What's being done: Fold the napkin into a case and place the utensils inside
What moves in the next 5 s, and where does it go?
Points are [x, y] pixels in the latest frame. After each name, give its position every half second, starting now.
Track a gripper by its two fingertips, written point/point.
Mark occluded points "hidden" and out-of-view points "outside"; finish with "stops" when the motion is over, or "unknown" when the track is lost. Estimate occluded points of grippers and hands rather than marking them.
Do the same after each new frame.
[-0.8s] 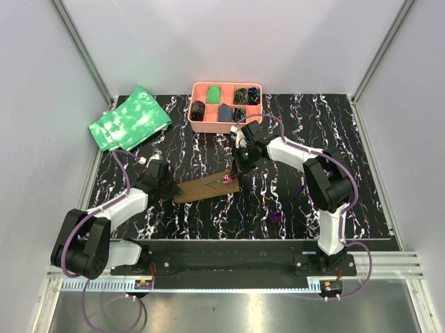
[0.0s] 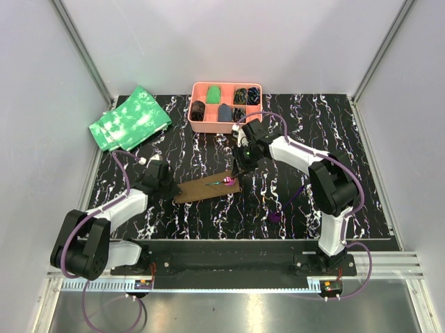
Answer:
purple spoon: [286, 204] [286, 204] [286, 204] [286, 204] [286, 204] [286, 204] [286, 204] [286, 204] [280, 197] [268, 189] [248, 182]
robot's left gripper: [180, 190]/[180, 190] [180, 190]/[180, 190] [180, 190]/[180, 190] [180, 190]/[180, 190] [181, 190]/[181, 190] [180, 189]/[181, 189] [192, 188]/[199, 186] [224, 201]/[233, 202] [220, 200]/[231, 202] [208, 182]/[221, 179] [220, 180]/[230, 177]
robot's right gripper: [233, 176]/[235, 176] [235, 179]/[237, 178] [236, 180]/[237, 180] [234, 178]/[234, 178] [228, 178]/[228, 178] [227, 175]/[232, 175] [269, 180]/[285, 186] [276, 207]/[289, 213] [276, 201]/[276, 201] [264, 185]/[264, 185] [249, 189]/[249, 189]

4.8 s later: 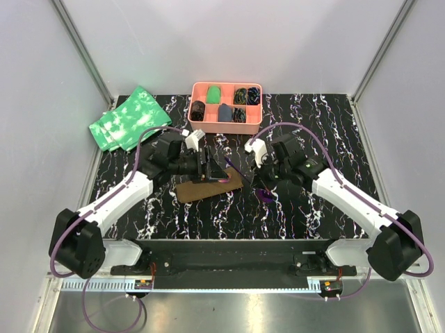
purple spoon: [250, 182] [242, 183] [233, 185] [227, 187] [226, 186] [229, 178] [240, 177] [243, 179] [237, 180] [221, 181] [212, 184]
robot's left gripper: [218, 179]/[228, 177] [228, 177]/[231, 175] [222, 173]/[222, 173] [208, 177]/[208, 177] [209, 175]/[209, 175] [200, 180]/[205, 177] [184, 184]/[184, 184] [179, 188]/[179, 188] [180, 192]/[180, 192] stops
robot's right gripper: [252, 185]/[252, 185] [246, 194]/[246, 194] [245, 193]/[257, 184] [250, 186]/[258, 187] [245, 190]/[250, 191] [249, 183]/[249, 183] [266, 173]/[266, 173] [266, 173]/[266, 173] [258, 175]/[258, 175] [242, 175]/[242, 175] [232, 180]/[232, 180]

